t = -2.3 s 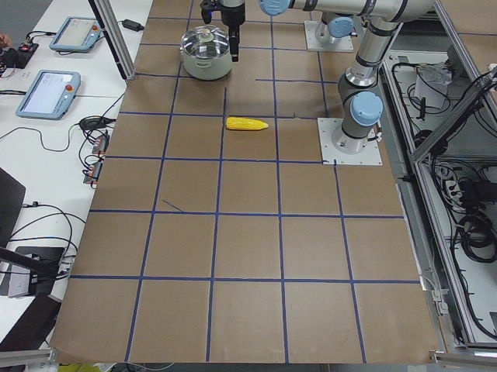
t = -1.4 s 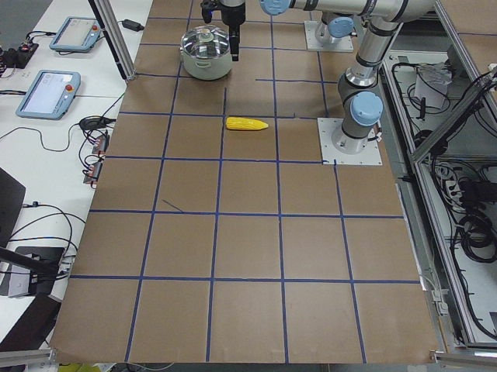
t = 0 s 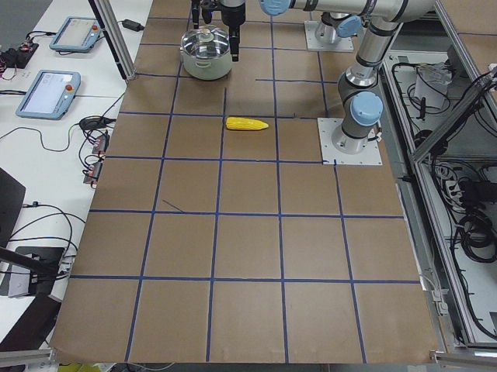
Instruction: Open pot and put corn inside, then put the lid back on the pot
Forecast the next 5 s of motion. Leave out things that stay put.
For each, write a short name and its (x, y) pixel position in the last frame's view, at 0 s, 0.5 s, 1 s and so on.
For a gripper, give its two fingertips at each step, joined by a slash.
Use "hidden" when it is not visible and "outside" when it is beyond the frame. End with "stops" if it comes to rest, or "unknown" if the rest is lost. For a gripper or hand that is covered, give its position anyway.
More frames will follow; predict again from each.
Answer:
glass pot lid: (205, 40) (205, 40) (205, 40) (205, 40) (205, 40) (202, 33) (198, 26) hidden hidden hidden hidden
robot's left gripper: (235, 62)/(236, 46) (236, 62)/(236, 46) (235, 62)/(235, 46) (235, 62)/(236, 46) (235, 62)/(235, 46) (235, 62)/(235, 46) (237, 62)/(237, 47) (239, 87)/(241, 71) (236, 116)/(238, 101) (239, 131)/(242, 116) (241, 133)/(243, 121)
robot's right gripper: (198, 30)/(199, 19) (200, 36)/(201, 25) (205, 41)/(205, 29) (206, 41)/(206, 30) (206, 41)/(206, 33) (204, 39)/(204, 32) (198, 26)/(198, 19) (198, 3)/outside outside outside outside

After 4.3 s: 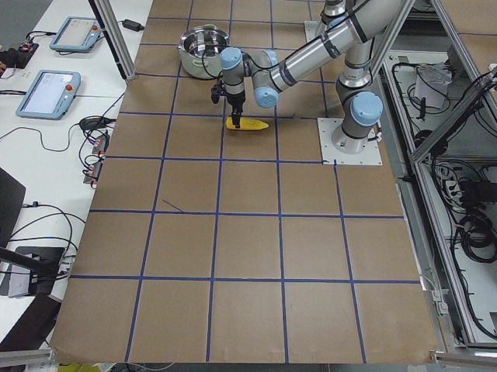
yellow corn cob: (246, 124) (242, 118) (239, 112) (233, 103) (216, 66) (204, 43) (204, 46) (204, 49) (204, 52) stops
robot's left gripper: (238, 127)/(241, 113) (241, 134)/(243, 120) (241, 130)/(242, 124) (229, 107)/(230, 102) (210, 66)/(211, 61) (196, 41)/(197, 37) (196, 41)/(197, 37) (196, 50)/(197, 42) (194, 50)/(197, 37) (197, 60)/(200, 48) (226, 70)/(227, 56)
robot's right gripper: outside outside outside outside outside outside outside outside outside outside (187, 3)/outside

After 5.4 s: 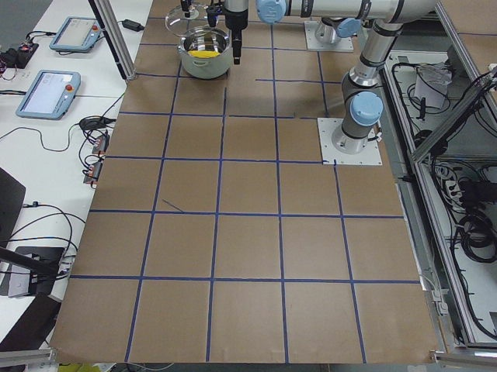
glass pot lid: (191, 21) (194, 28) (195, 32) (197, 36) (200, 36) stops
robot's left gripper: (237, 65)/(236, 51) (231, 57)/(231, 43) (238, 59)/(238, 45) (239, 61)/(240, 46) (233, 63)/(233, 48) (229, 62)/(230, 46) stops
robot's right gripper: (189, 19)/(191, 12) (191, 32)/(193, 25) (193, 35)/(194, 29) (194, 36)/(195, 29) (197, 37)/(198, 30) (201, 36)/(202, 29) stops

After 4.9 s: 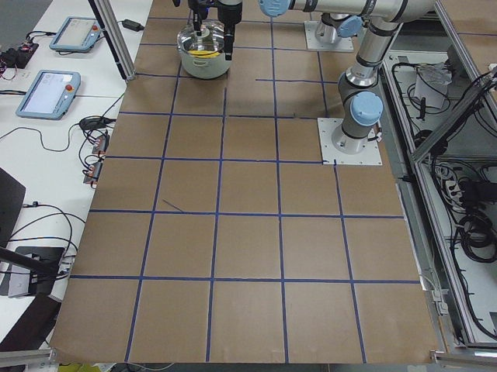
robot's right gripper: (201, 37)/(202, 30) (202, 37)/(203, 31) (204, 39)/(205, 32) (203, 38)/(204, 31) (202, 38)/(203, 29) (197, 32)/(198, 22) (191, 13)/(193, 3) outside outside outside outside

